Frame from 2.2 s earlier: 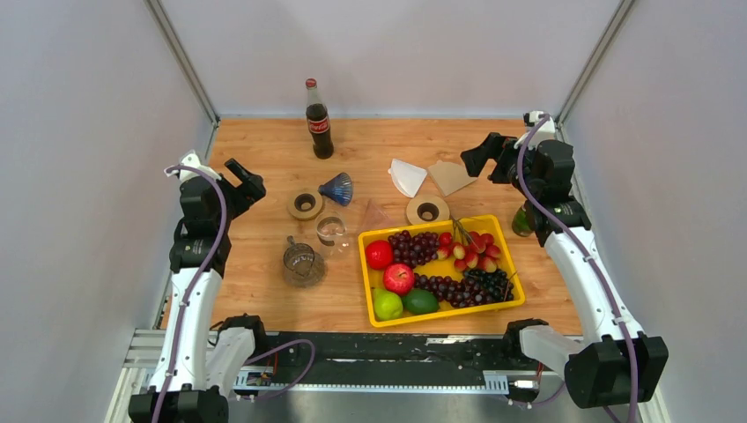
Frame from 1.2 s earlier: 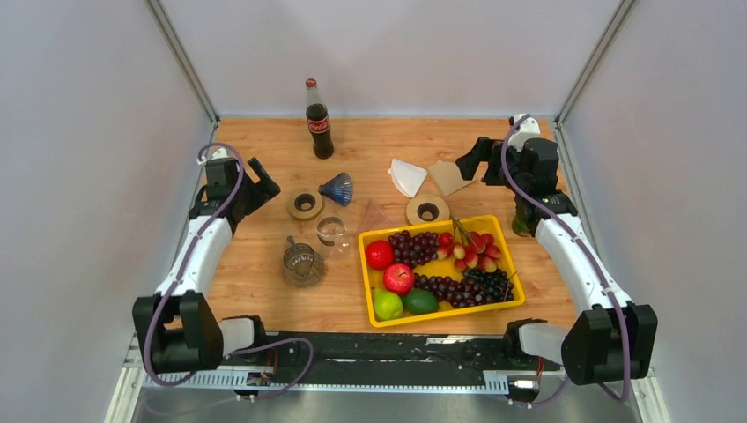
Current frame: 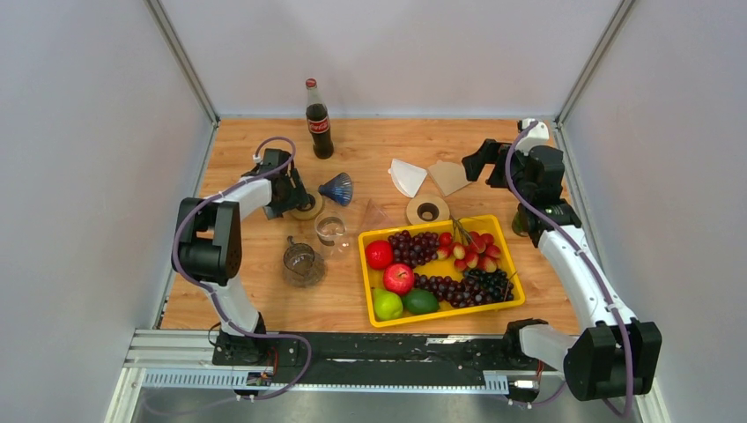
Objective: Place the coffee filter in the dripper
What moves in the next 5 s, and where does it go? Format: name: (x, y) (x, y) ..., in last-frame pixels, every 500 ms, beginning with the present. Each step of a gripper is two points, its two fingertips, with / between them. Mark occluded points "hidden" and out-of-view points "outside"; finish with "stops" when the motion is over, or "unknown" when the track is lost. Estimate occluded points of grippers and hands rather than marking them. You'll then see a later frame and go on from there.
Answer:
wooden ring holder: (305, 204) (305, 204) (304, 207) (300, 212) (296, 203) (303, 189) (322, 227) (309, 242) (298, 256) stops
robot's left gripper: (282, 215)/(305, 204) (283, 214)/(301, 207) (284, 214)/(301, 208) (285, 225)/(295, 220) (278, 209)/(288, 204) (295, 193)/(305, 190) (314, 233)/(321, 230) (299, 261)/(309, 257) (281, 265)/(292, 261) stops
robot's right gripper: (464, 159)/(496, 161) (464, 158)/(496, 158) (480, 147)/(515, 152) (478, 146)/(512, 151) (455, 157)/(484, 156) (445, 172)/(470, 165) (439, 182)/(462, 175) (438, 190)/(460, 186) stops

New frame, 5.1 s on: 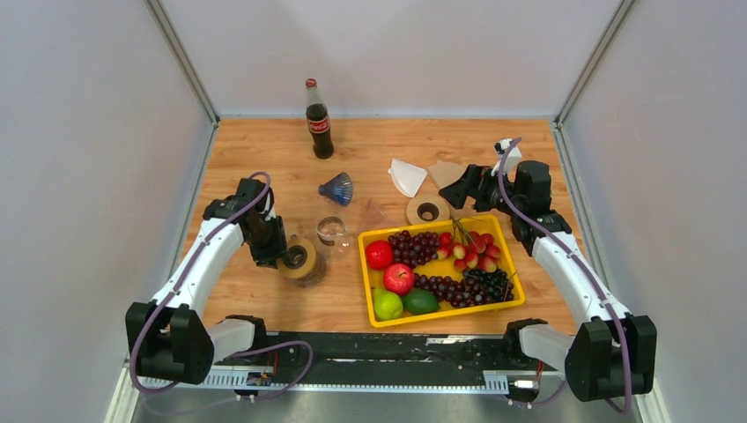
robot's left gripper: (280, 266)/(292, 262) (278, 269)/(300, 262) (281, 270)/(308, 261) (281, 269)/(311, 261) (272, 249)/(305, 241) (287, 181)/(317, 171) (315, 166)/(345, 166) (324, 178)/(348, 182) (327, 177)/(330, 178) (329, 178)/(330, 178) (324, 156)/(325, 156)
robot's right gripper: (440, 191)/(465, 190) (441, 191)/(465, 190) (441, 191)/(465, 191) (440, 192)/(465, 191) (400, 204)/(425, 194) (392, 192)/(420, 186) (404, 192)/(433, 187) (408, 198)/(438, 191) (412, 198)/(442, 191) (417, 198)/(448, 191) (425, 194)/(458, 190)

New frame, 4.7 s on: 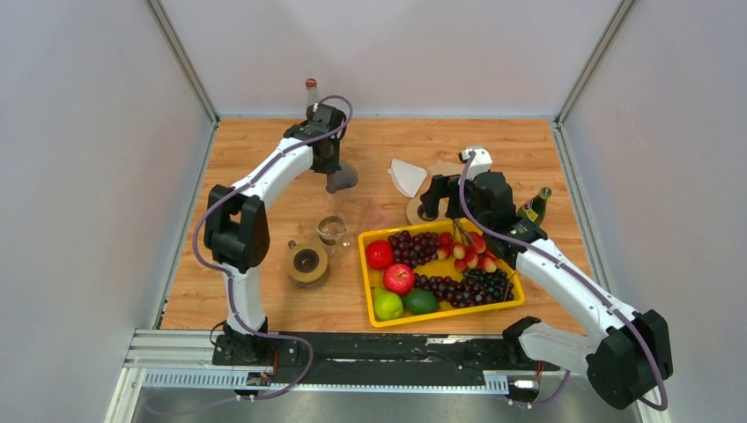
blue ribbed dripper cone: (341, 178) (332, 175) (315, 197) (310, 224) (308, 246) (307, 253) stops
robot's left gripper: (329, 171)/(330, 171) (318, 165)/(320, 165) (301, 192)/(302, 192) (295, 229)/(296, 229) (295, 242)/(296, 242) (294, 250)/(295, 250) (293, 252)/(296, 251) stops
robot's right gripper: (422, 197)/(454, 191) (424, 195)/(456, 191) (415, 201)/(445, 196) (399, 202)/(426, 194) (367, 208)/(391, 195) (327, 237)/(345, 217) (307, 253)/(324, 232) (308, 252)/(326, 233) (309, 252)/(321, 238) (313, 248)/(316, 245) (312, 244)/(314, 242)

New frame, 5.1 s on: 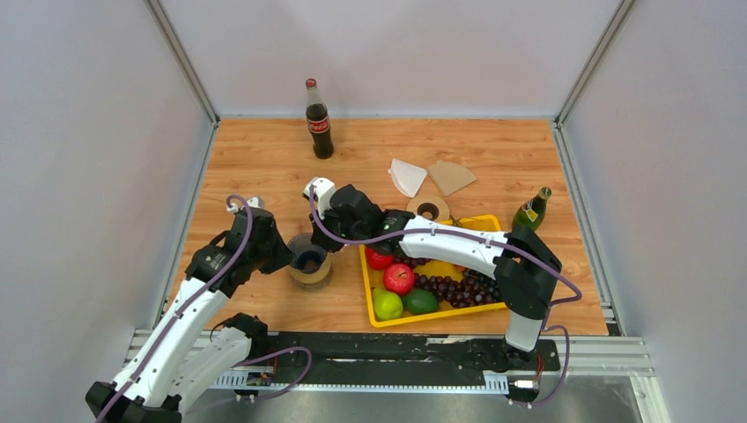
robot's left gripper: (293, 257)/(293, 257) (295, 258)/(295, 258) (296, 258)/(297, 257) (293, 260)/(298, 257) (281, 251)/(300, 243) (254, 233)/(287, 220) (244, 221)/(277, 204) (241, 228)/(271, 209) (244, 231)/(274, 213) stops
robot's right gripper: (312, 242)/(314, 240) (313, 241)/(315, 240) (314, 241)/(316, 239) (311, 248)/(315, 244) (301, 252)/(317, 235) (330, 201)/(356, 183) (378, 184)/(405, 174) (366, 204)/(382, 196) (366, 212)/(372, 209) (365, 215)/(366, 215) (369, 195)/(369, 195)

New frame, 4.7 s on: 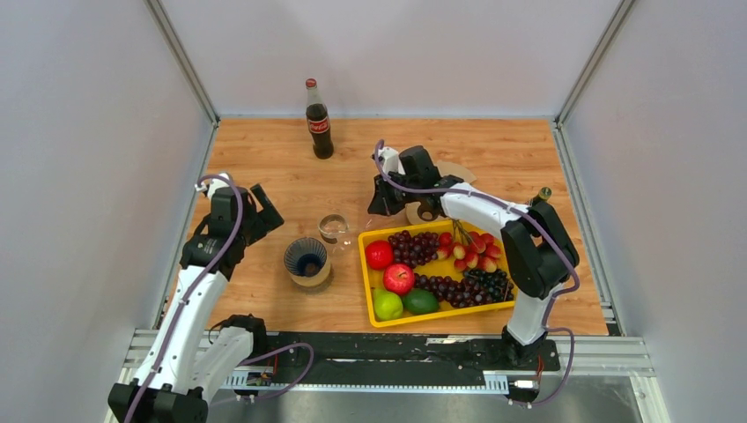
clear pink dripper cone: (378, 217) (352, 204) (338, 191) (372, 175) (377, 197) (368, 214) stops
white paper coffee filter: hidden hidden (407, 178) hidden (407, 178) (407, 178) (407, 178) (407, 178) hidden hidden (394, 153)
robot's left gripper: (246, 232)/(276, 214) (250, 235)/(279, 217) (248, 241)/(277, 222) (252, 241)/(282, 223) (266, 237)/(295, 221) (266, 233)/(295, 216) (265, 232)/(294, 216) (264, 233)/(293, 217) (260, 235)/(290, 219) (258, 235)/(289, 220) (282, 208)/(309, 196)
robot's right gripper: (369, 210)/(369, 210) (348, 203)/(348, 202) (329, 213)/(330, 212) (366, 180)/(366, 180) (368, 206)/(369, 205) (363, 200)/(372, 193) (390, 168)/(411, 159) (391, 177)/(412, 166) (399, 177)/(412, 169) (406, 168)/(406, 168) (399, 148)/(399, 148)

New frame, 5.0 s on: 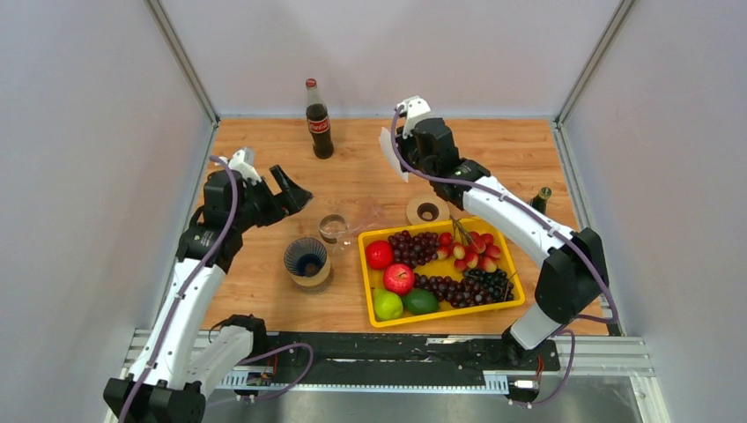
white paper coffee filter: (394, 153) (367, 184) (362, 185) (360, 183) (358, 180) (349, 187) (341, 189) (312, 228) (305, 251) stops
robot's left gripper: (285, 206)/(311, 195) (330, 182)/(358, 175) (336, 186)/(360, 179) (349, 189)/(355, 187) (351, 189)/(352, 189) (347, 187)/(347, 187) (340, 185)/(340, 185) (306, 225)/(307, 225) (295, 260)/(296, 260) (297, 261)/(299, 261) (290, 258)/(300, 258)
robot's right gripper: (398, 150)/(398, 150) (371, 177)/(371, 177) (368, 179)/(369, 179) (376, 174)/(376, 174) (387, 168)/(387, 168) (360, 183)/(377, 170) (365, 180)/(395, 158) (389, 170)/(420, 158) (384, 176)/(413, 162) stops

